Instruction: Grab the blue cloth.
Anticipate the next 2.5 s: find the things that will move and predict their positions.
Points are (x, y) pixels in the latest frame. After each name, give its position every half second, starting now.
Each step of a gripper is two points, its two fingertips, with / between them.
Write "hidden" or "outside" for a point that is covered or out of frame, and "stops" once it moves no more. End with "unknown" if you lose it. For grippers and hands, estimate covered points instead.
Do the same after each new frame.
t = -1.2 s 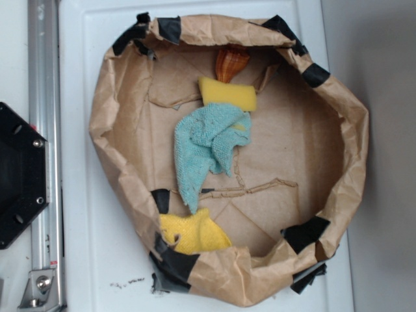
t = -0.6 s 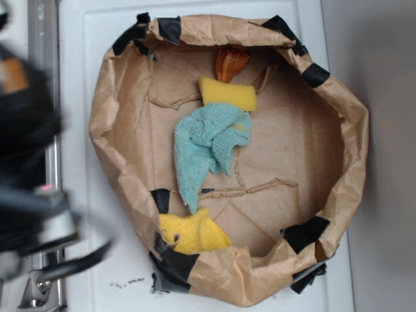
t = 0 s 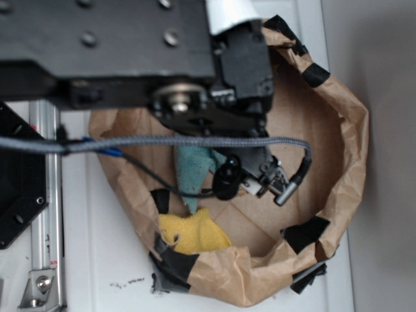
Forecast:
blue cloth: (208, 147) (205, 149) (202, 148) (184, 151) (166, 144) (178, 139)
black robot gripper: (182, 123)/(243, 175) (191, 118)/(236, 147) (202, 130)/(222, 142) (194, 138)/(206, 149) (191, 135)/(200, 146) (215, 133)/(224, 146)

